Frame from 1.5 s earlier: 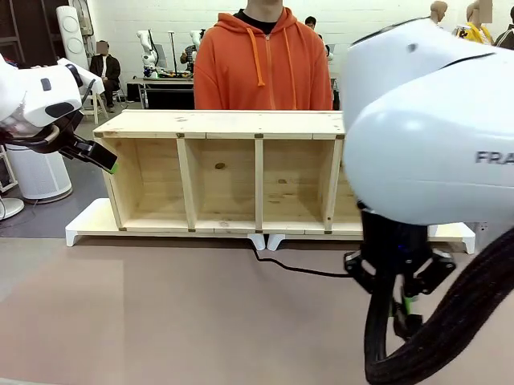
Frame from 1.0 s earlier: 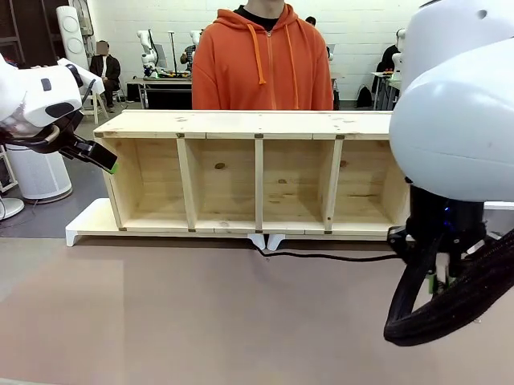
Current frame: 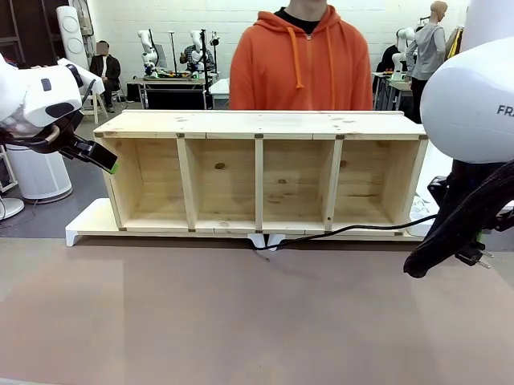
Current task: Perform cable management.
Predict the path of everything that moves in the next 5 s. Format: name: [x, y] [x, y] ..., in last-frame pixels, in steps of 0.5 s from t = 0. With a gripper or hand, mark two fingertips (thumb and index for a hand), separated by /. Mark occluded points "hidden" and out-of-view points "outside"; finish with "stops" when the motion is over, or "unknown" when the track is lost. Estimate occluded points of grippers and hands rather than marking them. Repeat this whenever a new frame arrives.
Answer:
black power cable with plug: [376, 227] [383, 226] [390, 226] [398, 225] [396, 210] [390, 197] [387, 192] [388, 192] [386, 192] [382, 195] [381, 201]
robot's right gripper: [477, 241]/[467, 238] [475, 241]/[465, 238] outside/[506, 221] outside outside [507, 168]/[498, 168] [503, 168]/[495, 168] [504, 167]/[496, 167] [486, 167]/[479, 167] [475, 154]/[469, 154] [465, 153]/[459, 153]

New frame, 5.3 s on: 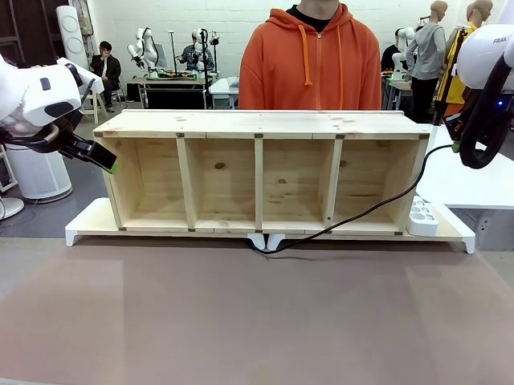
black power cable with plug: [381, 204] [381, 204] [381, 204] [381, 203] [381, 202] [381, 203] [379, 206] [383, 213] [396, 244] [414, 274] [414, 278]
human hand: outside outside outside [451, 145]/[441, 148] [453, 148]/[443, 151] [456, 153]/[446, 156] [459, 162]/[451, 165] [474, 175]/[468, 180] [507, 185]/[502, 194] outside [500, 132]/[494, 140]
robot's right gripper: [462, 151]/[456, 151] [462, 151]/[456, 151] [462, 151]/[456, 151] [462, 151]/[456, 152] [469, 151]/[450, 152] [480, 150]/[444, 151] stops

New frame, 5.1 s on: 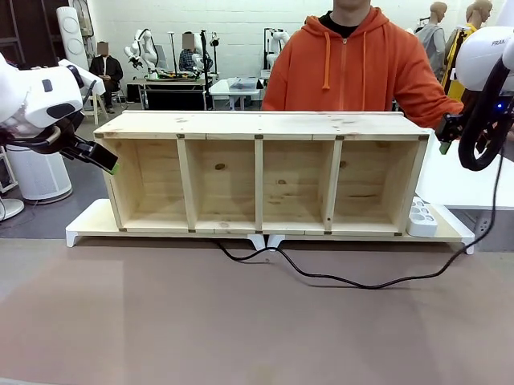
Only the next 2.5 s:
black power cable with plug: [413, 278] [396, 280] [385, 282] stops
human hand: [500, 132]/[494, 140] [447, 172]/[448, 180] [416, 198]/[421, 205] [415, 199]/[422, 205] [415, 198]/[422, 205] outside

